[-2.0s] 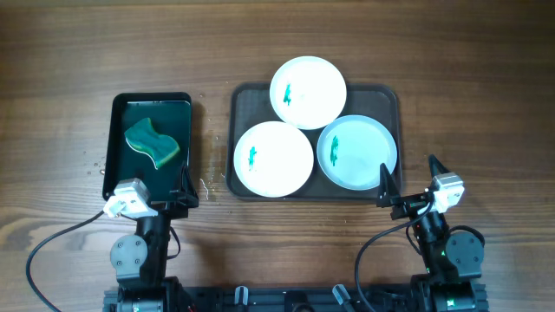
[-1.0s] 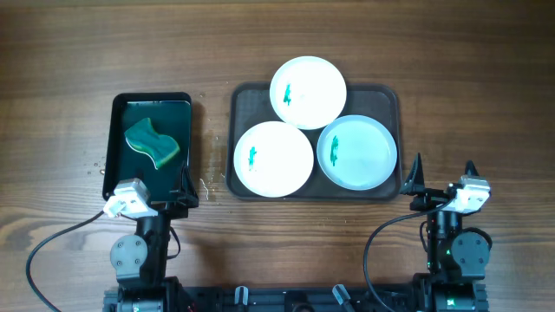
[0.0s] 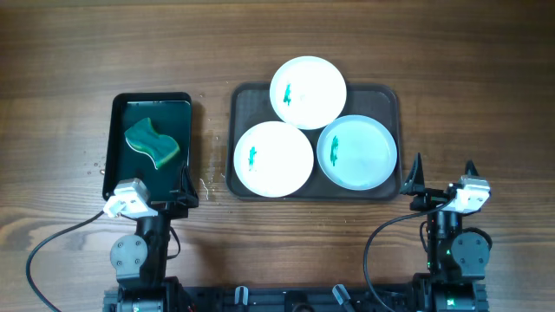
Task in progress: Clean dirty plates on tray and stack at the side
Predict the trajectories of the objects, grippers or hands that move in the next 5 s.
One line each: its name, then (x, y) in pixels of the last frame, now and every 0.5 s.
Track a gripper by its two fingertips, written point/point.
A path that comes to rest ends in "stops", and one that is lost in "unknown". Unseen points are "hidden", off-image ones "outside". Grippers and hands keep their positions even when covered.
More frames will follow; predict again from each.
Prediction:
left gripper: (136, 166)/(185, 166) (136, 166)/(185, 166) (136, 166)/(185, 166) (136, 166)/(185, 166) (136, 166)/(185, 166) (136, 166)/(185, 166) (136, 166)/(185, 166) (136, 166)/(185, 166) (136, 166)/(185, 166) (138, 164)/(187, 166) (147, 150)/(197, 166)
right gripper: (418, 153)/(469, 160) (418, 153)/(469, 160) (418, 153)/(469, 160) (418, 153)/(469, 160) (418, 153)/(469, 160) (418, 153)/(469, 160) (418, 153)/(469, 160) (418, 153)/(469, 160) (418, 153)/(469, 160) (418, 153)/(465, 161) (416, 152)/(445, 163)

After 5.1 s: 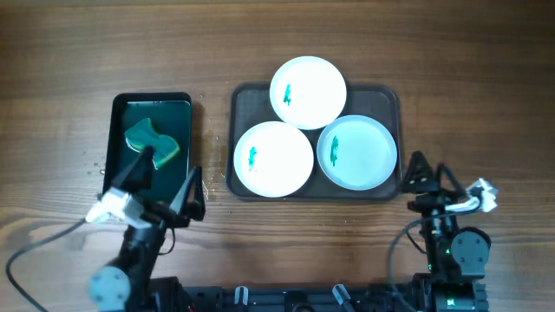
green sponge: (152, 143) (152, 143) (152, 143) (152, 143) (154, 144) (151, 137) (176, 125) (229, 141) (286, 163) (274, 154) (266, 151)
left gripper: (149, 147)/(199, 166) (133, 157)/(162, 114) (131, 159)/(166, 119) (134, 161)/(170, 123) (142, 154)/(166, 131) (141, 145)/(157, 127) (165, 133)/(177, 118) (219, 146)/(232, 135) (278, 166)/(293, 158) (267, 157)/(281, 148) (258, 154)/(273, 144)
right gripper: (416, 152)/(441, 164) (402, 155)/(407, 163) (381, 147)/(386, 166) (379, 153)/(385, 170) (382, 156)/(387, 172) (382, 157)/(387, 172) (382, 158)/(387, 172) (382, 159)/(387, 172) (382, 159)/(387, 172) (353, 154)/(361, 171) (323, 151)/(332, 169)

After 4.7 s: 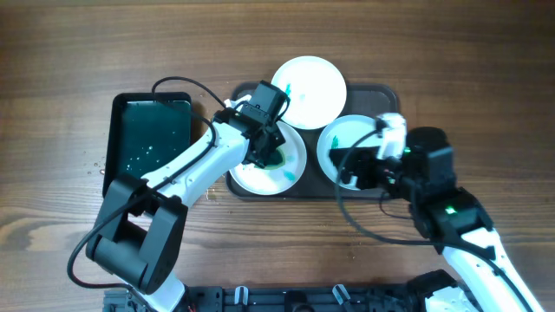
right gripper: (331, 152)/(342, 172) (317, 151)/(326, 167) (302, 150)/(311, 162) (297, 148)/(305, 159) (297, 141)/(306, 152) (297, 132)/(306, 144) (297, 138)/(304, 147) stops

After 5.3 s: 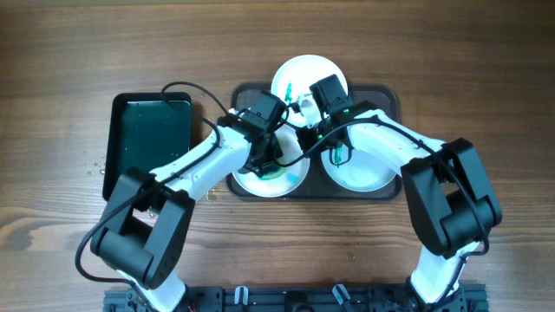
green sponge: (268, 162) (224, 146) (172, 134) (158, 139) (158, 139) (160, 139) (161, 137) (164, 134) (164, 133) (164, 133) (170, 130)
white plate: (271, 159) (273, 153) (277, 132) (279, 115) (300, 110) (430, 73) (433, 78) stops
white plate: (310, 91) (310, 91) (310, 91) (310, 91) (310, 91) (310, 91) (310, 91) (310, 91) (307, 95) (292, 125) (284, 131)
left gripper: (260, 165)/(275, 155) (216, 150)/(231, 140) (163, 140)/(177, 127) (149, 145)/(164, 131) (149, 145)/(164, 131) (151, 145)/(166, 131) (152, 143)/(167, 130) (154, 140)/(169, 126) (154, 139)/(169, 126) (154, 139)/(169, 125) (160, 136)/(174, 123)
right gripper: (298, 138)/(304, 146) (297, 134)/(303, 143) (291, 120)/(298, 128) (295, 100)/(301, 108) (328, 106)/(334, 112) (461, 93)/(465, 97) (449, 80)/(453, 88) (342, 82)/(347, 95) (333, 99)/(338, 107) (322, 110)/(328, 117) (309, 117)/(314, 124)

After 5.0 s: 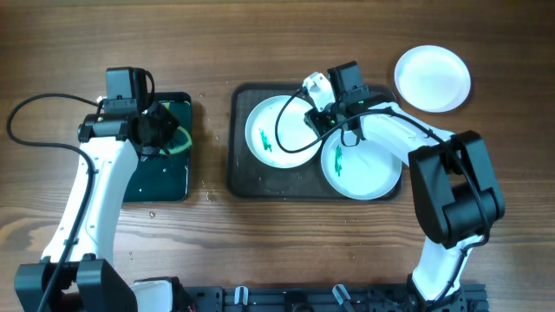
green sponge: (171, 130) (220, 130) (264, 136) (272, 145) (266, 150) (261, 154) (220, 118) (161, 133) stops
white plate: (284, 132) (283, 136) (283, 142) (282, 143) (280, 143) (278, 143) (282, 132) (310, 95) (321, 97) (362, 85) (435, 65)
left gripper: (160, 136)/(174, 123) (211, 135)/(225, 124) (256, 139)/(271, 129) (264, 148)/(279, 139) (259, 153)/(273, 143) (253, 157)/(268, 147) (211, 124)/(225, 112) (152, 139)/(166, 125) stops
right gripper: (308, 117)/(313, 124) (310, 117)/(316, 125) (314, 124)/(319, 133) (314, 125)/(318, 134) (313, 125)/(317, 134) (311, 125)/(316, 133) (313, 112)/(317, 120) (333, 88)/(339, 94) (339, 84)/(345, 92) (389, 87)/(393, 93) (462, 80)/(466, 86)

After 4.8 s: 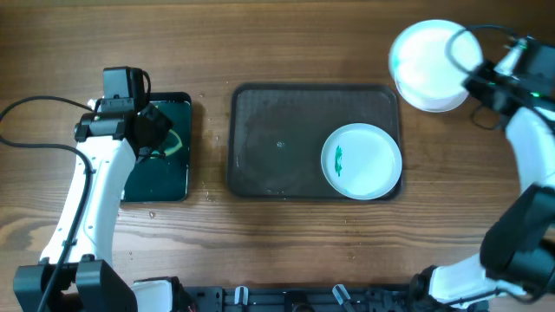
green sponge: (161, 134) (164, 132) (166, 131) (166, 130) (167, 128) (175, 125) (212, 122) (266, 125) (277, 137) (286, 136) (294, 126)
white plate: (435, 60) (433, 72) (433, 77) stops
light blue plate: (362, 161) (362, 161) (362, 161) (361, 161) (359, 161) (344, 161) (321, 154) (299, 142) (297, 138) (295, 135) (294, 133)
left gripper: (153, 140)/(167, 127) (154, 138)/(169, 124) (155, 137)/(170, 123) (156, 136)/(171, 122) (157, 134)/(172, 120) (163, 132)/(178, 118) (201, 128)/(215, 115) (256, 130)/(270, 119) (268, 141)/(282, 131) (279, 140)/(291, 130) (288, 132)/(299, 120)
right gripper: (466, 81)/(469, 87) (456, 78)/(460, 85) (407, 93)/(413, 103) (376, 116)/(383, 126) (374, 135)/(381, 146) (365, 142)/(371, 151) (349, 141)/(354, 149) (332, 133)/(335, 140) (329, 130)/(332, 138) stops

